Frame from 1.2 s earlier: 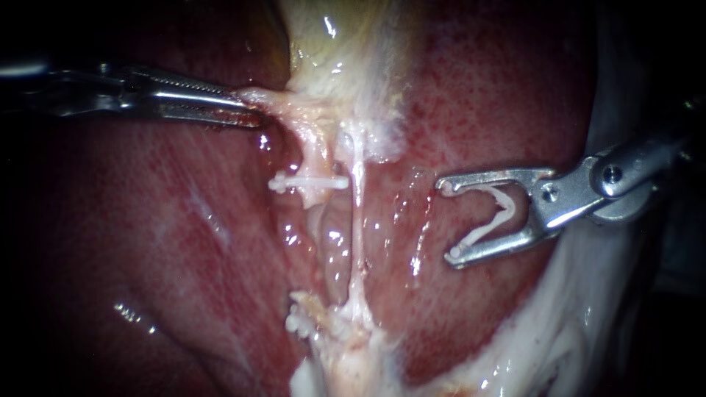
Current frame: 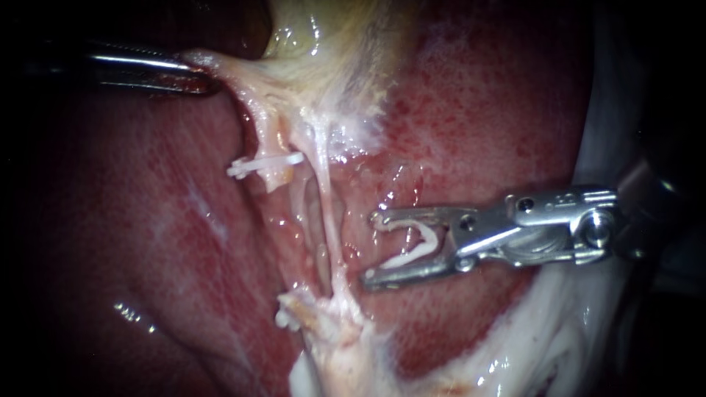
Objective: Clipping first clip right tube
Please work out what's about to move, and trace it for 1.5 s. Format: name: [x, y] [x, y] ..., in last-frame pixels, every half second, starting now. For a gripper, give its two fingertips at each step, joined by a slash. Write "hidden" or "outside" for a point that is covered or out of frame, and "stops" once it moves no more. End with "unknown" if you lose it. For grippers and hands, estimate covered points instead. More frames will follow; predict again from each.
white polymer clip: [406, 241] [367, 255] [343, 275] [336, 285]
right gripper: [372, 219]/[363, 282] [334, 232]/[324, 291] [307, 254]/[303, 310] [294, 269]/[297, 317]

